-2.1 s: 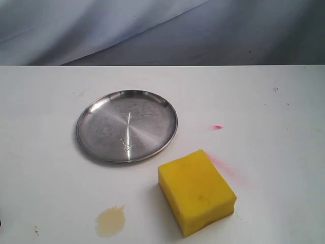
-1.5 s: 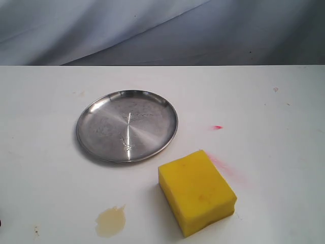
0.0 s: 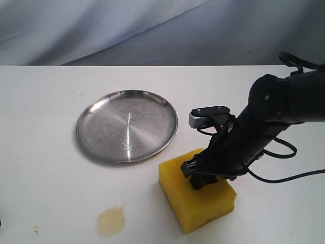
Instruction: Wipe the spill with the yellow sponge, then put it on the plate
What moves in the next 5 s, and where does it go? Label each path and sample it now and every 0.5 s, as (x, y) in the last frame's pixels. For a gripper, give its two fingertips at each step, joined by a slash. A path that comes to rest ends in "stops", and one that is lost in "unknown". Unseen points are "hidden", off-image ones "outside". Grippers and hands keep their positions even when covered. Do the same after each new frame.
yellow sponge: (197, 190) (193, 179) (143, 190) (121, 204) (139, 209) (180, 203) (147, 211) (96, 222) (169, 217) (209, 201) (143, 207)
robot's right gripper: (194, 186)/(216, 181) (201, 167)/(208, 165) (151, 198)/(158, 194) (85, 207)/(91, 203) (133, 208)/(139, 203) (200, 199)/(205, 196) (132, 206)/(136, 202) (83, 219)/(87, 216) (172, 215)/(175, 211) (236, 189)/(240, 187) (114, 209)/(117, 205)

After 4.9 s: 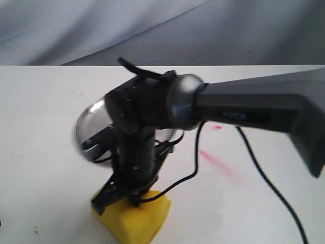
yellow sponge: (132, 214) (190, 181) (164, 205) (150, 220) (180, 199) (162, 162) (131, 120) (100, 79) (127, 152) (123, 185) (112, 208)
robot's right gripper: (144, 201)/(147, 198) (191, 172)/(194, 170) (182, 196)/(186, 194) (151, 218)/(154, 216) (193, 186)/(196, 183) (186, 198)/(189, 196) (119, 212)/(122, 210) (108, 81)/(112, 81) (136, 143)/(140, 142) (112, 192)/(116, 190) (96, 211)/(99, 208)

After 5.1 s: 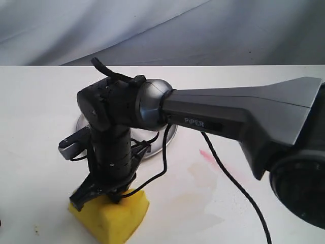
yellow sponge: (110, 212) (208, 171) (241, 100) (142, 64) (139, 83) (143, 102) (153, 113) stops
robot's right gripper: (110, 205)/(114, 202) (211, 165)/(213, 162) (240, 92)/(244, 89) (150, 63)/(153, 63) (137, 83)/(140, 83) (128, 90)/(158, 95) (160, 78)/(174, 78) (237, 90)/(238, 90) (322, 118)/(322, 118) outside outside

